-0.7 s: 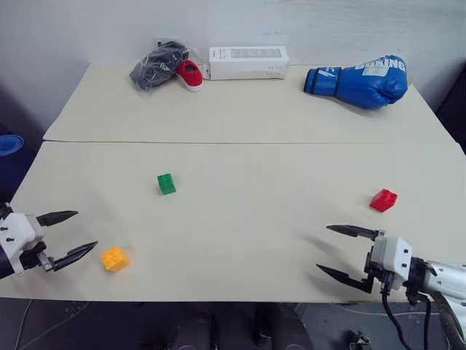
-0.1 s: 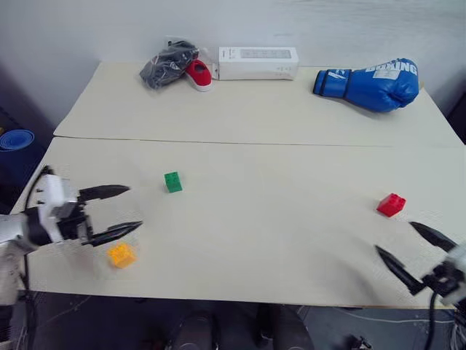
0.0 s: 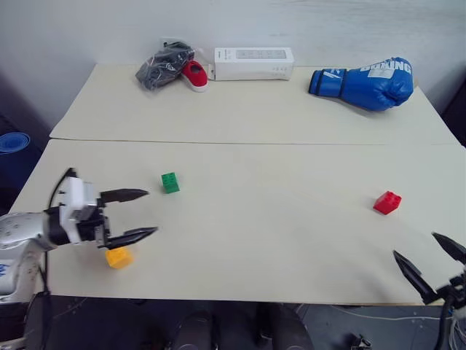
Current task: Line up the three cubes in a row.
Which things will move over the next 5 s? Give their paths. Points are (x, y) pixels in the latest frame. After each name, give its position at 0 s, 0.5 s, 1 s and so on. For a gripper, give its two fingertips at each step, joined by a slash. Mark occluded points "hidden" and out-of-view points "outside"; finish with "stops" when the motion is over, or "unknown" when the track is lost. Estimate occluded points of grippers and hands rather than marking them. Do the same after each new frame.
red toy brick: (387, 203) (386, 202) (384, 200) (366, 187) (313, 194) (279, 220) stops
green toy brick: (170, 183) (169, 183) (167, 183) (163, 184) (162, 184) (165, 184) (165, 184) (165, 184) (166, 184) (166, 185) (210, 208)
left gripper: (149, 192)/(158, 228) (166, 190)/(173, 227) (176, 189)/(183, 227) (176, 189)/(185, 226) (176, 189)/(185, 227) (172, 190)/(181, 228) (107, 197)/(125, 225) (95, 184)/(115, 208) (146, 156)/(158, 182) (169, 174)/(176, 190) (219, 203)/(218, 219)
right gripper: (432, 233)/(393, 250) (414, 198)/(381, 198) (398, 180)/(372, 173) (373, 172)/(354, 174) (308, 181)/(301, 192) (266, 209)/(269, 228) (284, 194)/(281, 225) (308, 185)/(298, 222) (326, 187)/(310, 222) (332, 195)/(314, 230) (340, 202)/(324, 239)

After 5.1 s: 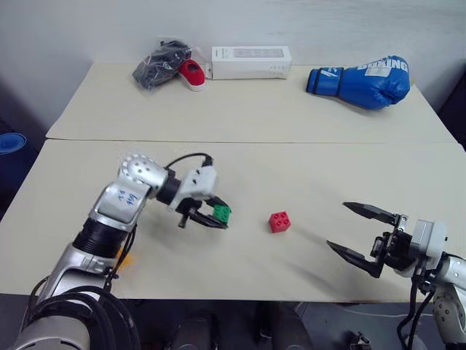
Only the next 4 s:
green toy brick: (221, 214) (228, 220) (230, 223) (229, 223) (228, 223) stops
yellow toy brick: (118, 258) hidden hidden (119, 256) (118, 256) (136, 234) (168, 217) (179, 218) (178, 219)
left gripper: (231, 209)/(228, 227) (238, 212)/(236, 235) (172, 222)/(180, 244) (59, 236)/(80, 254) (83, 244)/(98, 265) (134, 224)/(141, 244) (169, 208)/(170, 226) (177, 209)/(174, 231) (165, 205)/(162, 236)
right gripper: (342, 203)/(326, 241) (338, 209)/(325, 247) (318, 207)/(308, 249) (287, 200)/(281, 246) (276, 197)/(273, 244) (284, 198)/(280, 244) (295, 201)/(287, 244) (302, 203)/(294, 244) (310, 200)/(301, 241)

